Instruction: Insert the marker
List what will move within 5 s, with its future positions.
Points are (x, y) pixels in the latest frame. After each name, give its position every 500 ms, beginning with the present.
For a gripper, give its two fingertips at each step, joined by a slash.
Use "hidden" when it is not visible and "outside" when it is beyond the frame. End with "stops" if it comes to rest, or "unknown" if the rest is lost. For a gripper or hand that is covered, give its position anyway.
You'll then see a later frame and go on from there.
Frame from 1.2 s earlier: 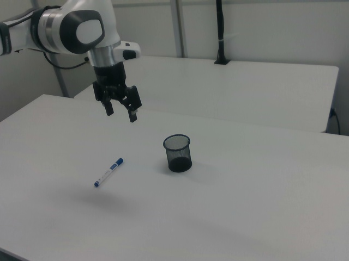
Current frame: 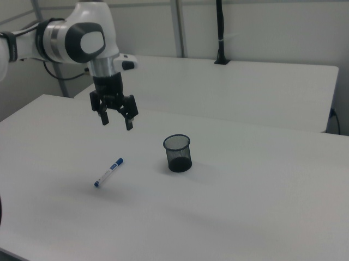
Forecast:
blue and white marker: (109, 172) (109, 172) (109, 172) (109, 172) (109, 169) (120, 153) (141, 126) (161, 117) (178, 123) (184, 128) (183, 132)
gripper: (130, 129)/(108, 125) (127, 143)/(109, 140) (127, 156)/(113, 153) (124, 165)/(112, 163) (120, 164)/(116, 163) (125, 145)/(121, 144) (147, 107)/(143, 106) (179, 94)/(175, 92) (195, 102)/(191, 101) (193, 123)/(189, 122) (193, 124)/(189, 122)

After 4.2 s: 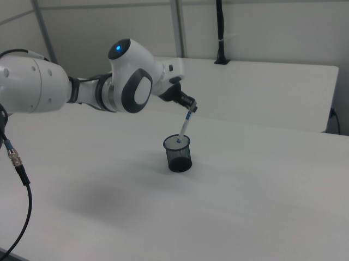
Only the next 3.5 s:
blue and white marker: (185, 125) (184, 130) (182, 134) (181, 138) (179, 143) (178, 147) stops
gripper: (195, 110)/(191, 108) (193, 126)/(188, 124) (192, 122)/(188, 120) (192, 123)/(182, 116) (192, 123)/(177, 113) (154, 119)/(140, 112) (141, 116)/(119, 113) (152, 114)/(128, 111)

